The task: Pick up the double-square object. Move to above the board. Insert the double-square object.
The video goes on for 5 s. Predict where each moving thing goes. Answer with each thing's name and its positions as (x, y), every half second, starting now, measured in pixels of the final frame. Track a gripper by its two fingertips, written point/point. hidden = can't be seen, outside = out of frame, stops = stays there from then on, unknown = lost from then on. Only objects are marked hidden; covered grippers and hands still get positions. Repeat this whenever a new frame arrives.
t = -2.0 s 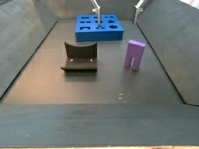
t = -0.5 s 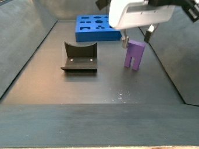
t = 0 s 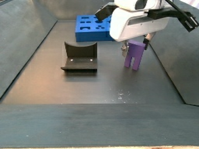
purple double-square peg: (135, 54) (135, 55) (135, 55) (136, 52) (137, 40) (139, 24) (141, 6) hidden hidden hidden hidden
gripper: (126, 55)/(143, 49) (131, 54)/(139, 51) (132, 54)/(139, 51) (132, 52)/(140, 49) (133, 37)/(141, 35) (136, 18)/(145, 16) outside outside outside outside outside

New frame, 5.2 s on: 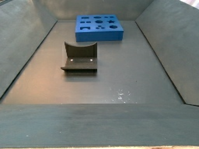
purple double-square peg: hidden hidden hidden hidden hidden hidden (92, 2) (91, 4) (91, 7) (86, 9) (82, 9)
gripper: outside outside outside outside outside outside outside outside/(90, 1) (90, 2)/(90, 4) (85, 4)/(84, 6) (82, 5)/(82, 7)

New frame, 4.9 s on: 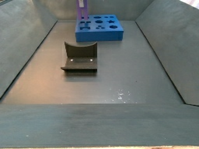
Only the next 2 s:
purple double-square peg: (82, 8) (84, 11) (84, 12) (86, 13) (87, 19)
gripper: (82, 4)/(82, 7) (83, 7)/(83, 9) (84, 8)/(84, 10) (86, 10)/(86, 12) (86, 17)/(87, 20)

